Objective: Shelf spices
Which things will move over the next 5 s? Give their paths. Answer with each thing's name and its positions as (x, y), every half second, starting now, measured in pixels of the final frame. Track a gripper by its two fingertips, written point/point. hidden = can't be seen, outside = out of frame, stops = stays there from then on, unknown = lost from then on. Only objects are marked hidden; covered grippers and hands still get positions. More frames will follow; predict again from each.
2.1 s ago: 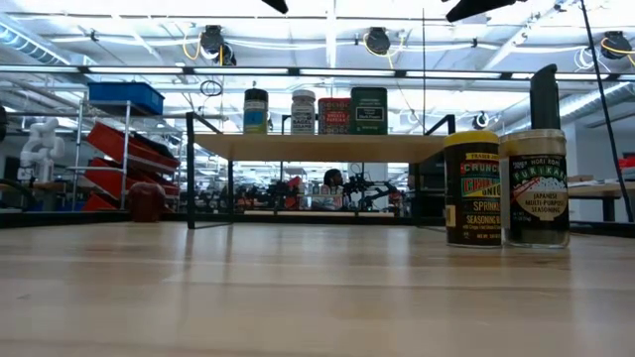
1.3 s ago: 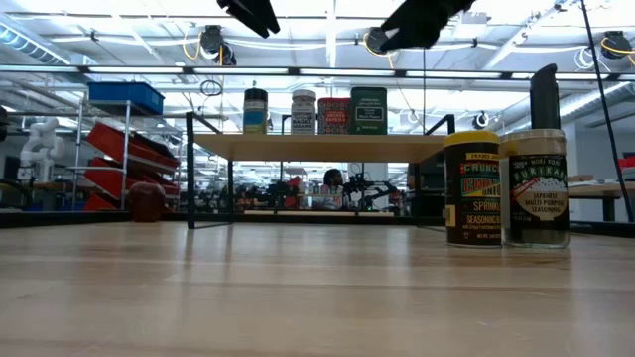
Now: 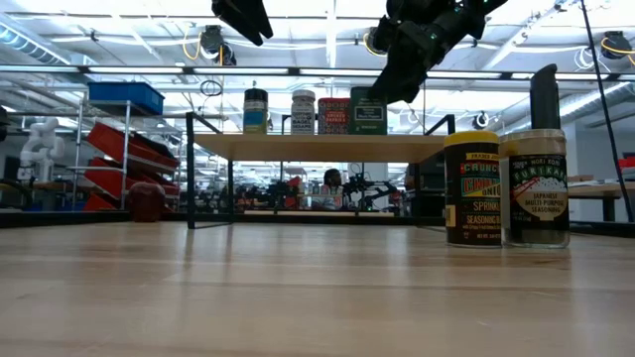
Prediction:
green black pepper tin: (368, 112) (366, 107) (368, 50) (367, 17) (361, 10) (349, 16) (341, 23) (341, 24) (341, 27) (325, 49) (299, 83)
robot's left gripper: (261, 44)/(270, 37) (269, 41)/(278, 25) (285, 38)/(290, 10) (300, 24)/outside (317, 30)/outside (333, 35)/outside (340, 49)/(351, 11) (341, 46)/(351, 11) (341, 44)/(348, 26) (342, 41)/(347, 28) (311, 88)/(314, 79)
robot's right gripper: (368, 97)/(368, 106) (366, 90)/(366, 99) (372, 27)/(368, 42) outside/(368, 7) outside outside/(349, 11) outside/(344, 14) outside/(345, 16) outside/(345, 17) outside/(345, 19) outside/(361, 5)

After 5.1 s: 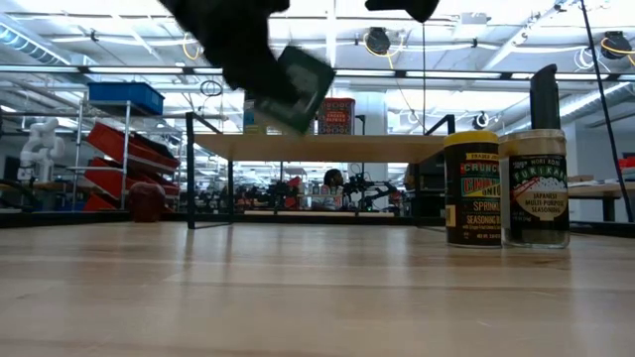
green black pepper tin: (294, 90) (231, 137) (186, 129) (195, 112) (205, 95) (267, 109) (344, 148) (357, 181) (363, 201) stops
robot's left gripper: (293, 106)/(294, 99) (232, 149)/(230, 150) (190, 142)/(187, 137) (178, 156)/(174, 149) (213, 108)/(210, 98) (273, 112)/(271, 102) (346, 161)/(351, 155) (367, 208)/(374, 207) (358, 223)/(364, 225) (353, 230)/(359, 231) (339, 236)/(345, 240)
robot's right gripper: outside/(369, 4) outside outside outside outside outside/(383, 2) outside/(419, 30) (437, 3)/(424, 34) stops

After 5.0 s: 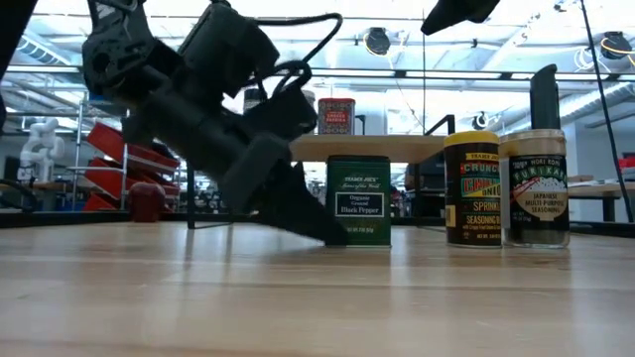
white-label bagel seasoning jar: (303, 114) (303, 114) (303, 114) (303, 114) (303, 114) (303, 114) (303, 114) (303, 114) (303, 114) (298, 102) (291, 48)
robot's left gripper: (339, 236)/(345, 240) (300, 149)/(306, 147) (269, 31)/(280, 25) (284, 22)/(293, 18) (294, 36)/(299, 32) (298, 78)/(301, 70) (304, 100)/(306, 92) (308, 103)/(310, 97) (308, 106)/(309, 102) (303, 92)/(305, 87) (290, 33)/(288, 19)
robot's right gripper: (438, 0)/(425, 32) (416, 9)/(414, 32) (364, 23)/(370, 39) (368, 4)/(371, 29) outside/(377, 14) outside/(378, 15) outside/(379, 16) outside/(380, 17) outside/(380, 18) outside/(380, 18) (375, 2)/(380, 21)

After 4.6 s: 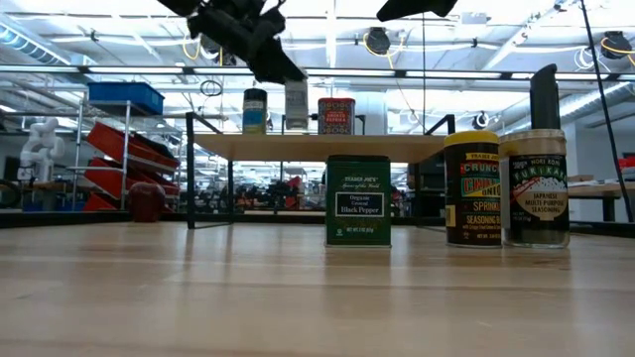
white-label bagel seasoning jar: (297, 99) (290, 35) (314, 22) (359, 42) (405, 61) (414, 82) (417, 126) (417, 161) (419, 176) (422, 186) (423, 189)
robot's left gripper: (300, 83)/(302, 77) (291, 19)/(287, 2) outside outside (403, 42)/(414, 19) (410, 62)/(423, 40) (417, 92)/(433, 76) (420, 131)/(438, 122) (415, 139)/(432, 132) (418, 151)/(436, 146) (422, 155)/(443, 150)
robot's right gripper: outside/(380, 18) (375, 1)/(379, 21) outside/(407, 8) outside/(506, 11) outside/(517, 8) outside/(516, 10) outside/(515, 10) stops

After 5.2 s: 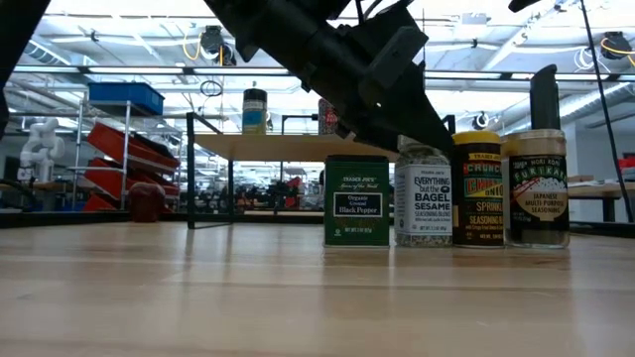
red smoked paprika tin: (336, 118) (336, 118) (336, 118) (336, 118) (336, 118) (336, 118) (336, 118) (336, 118) (338, 117) (338, 99) (288, 39)
robot's left gripper: (425, 153)/(449, 145) (420, 88)/(442, 63) (327, 31)/(338, 13) (284, 35)/(295, 27) (308, 59)/(314, 50) (326, 80)/(329, 67) (334, 99)/(338, 89) (335, 119)/(340, 111) (338, 116)/(341, 110) (341, 102)/(343, 92) (303, 38)/(297, 14)

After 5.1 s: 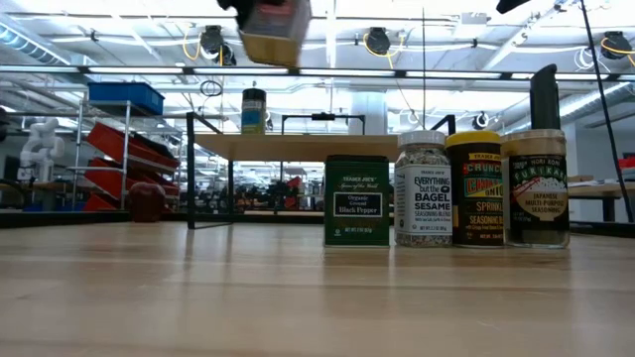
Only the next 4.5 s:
red smoked paprika tin: (276, 26) (231, 81) (186, 137) (160, 188) (131, 184) (135, 186) (145, 197) stops
robot's left gripper: (288, 31)/(281, 4) (222, 64)/(210, 38) (203, 130)/(196, 122) (178, 175)/(168, 177) (158, 170)/(135, 169) (156, 169)/(133, 166) (168, 169)/(142, 171) (182, 122)/(161, 113) outside outside
robot's right gripper: outside/(500, 11) outside/(499, 12) outside/(496, 9) outside/(484, 4) outside/(463, 5) outside/(460, 1) outside outside/(430, 3) outside (284, 15)/(291, 29)

